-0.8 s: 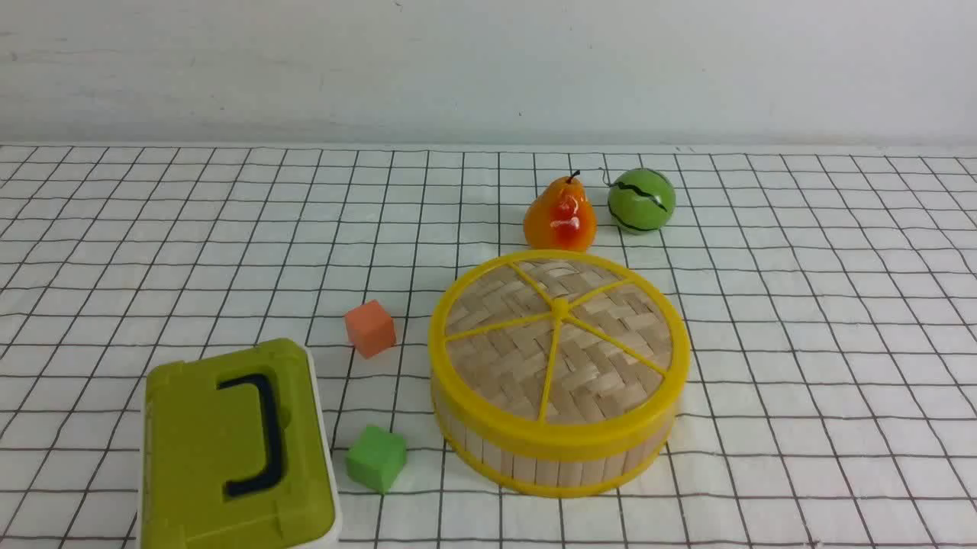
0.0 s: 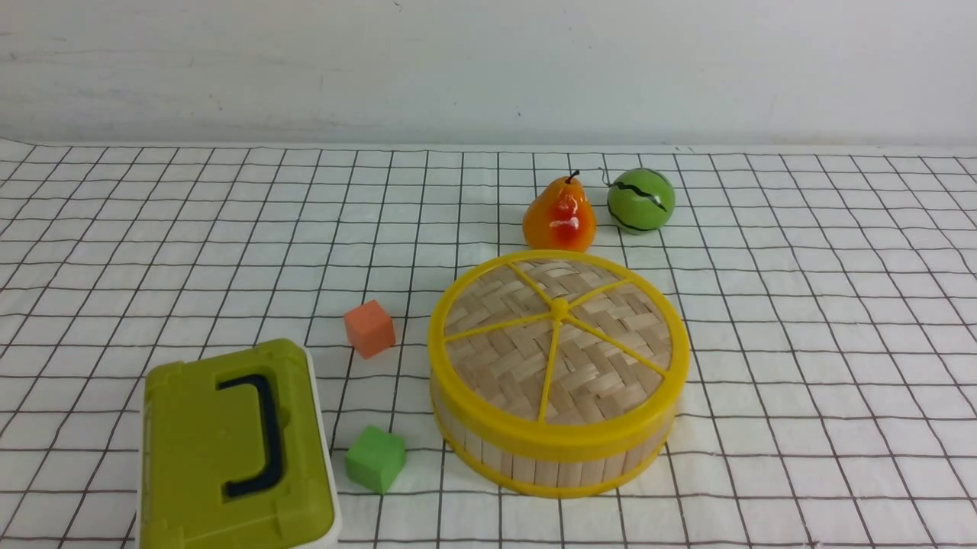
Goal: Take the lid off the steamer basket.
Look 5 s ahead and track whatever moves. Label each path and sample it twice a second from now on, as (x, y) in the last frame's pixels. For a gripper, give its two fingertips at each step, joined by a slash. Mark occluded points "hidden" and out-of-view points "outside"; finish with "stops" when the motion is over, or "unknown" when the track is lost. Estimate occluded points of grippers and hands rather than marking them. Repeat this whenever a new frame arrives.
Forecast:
yellow-rimmed woven steamer lid: (559, 345) (559, 345) (559, 345) (559, 345) (559, 345) (559, 345) (559, 345) (559, 345) (587, 295) (771, 254) (854, 323)
robot's right gripper: outside outside outside outside outside (873, 308)/(874, 307) (631, 269)/(640, 261) (535, 299)/(567, 272) (555, 302)/(565, 294) (789, 130)/(804, 121) (864, 275)/(879, 272)

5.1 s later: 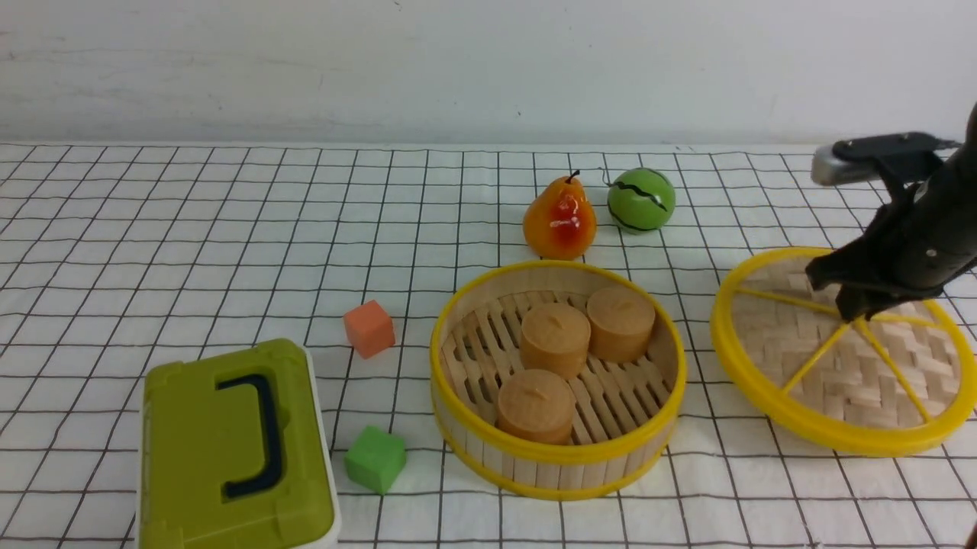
yellow-rimmed woven steamer lid: (846, 348) (827, 377) stops
robot's right gripper: (849, 300)/(864, 298) (820, 340)/(845, 336) (911, 158)/(936, 153) outside outside outside outside outside outside stops

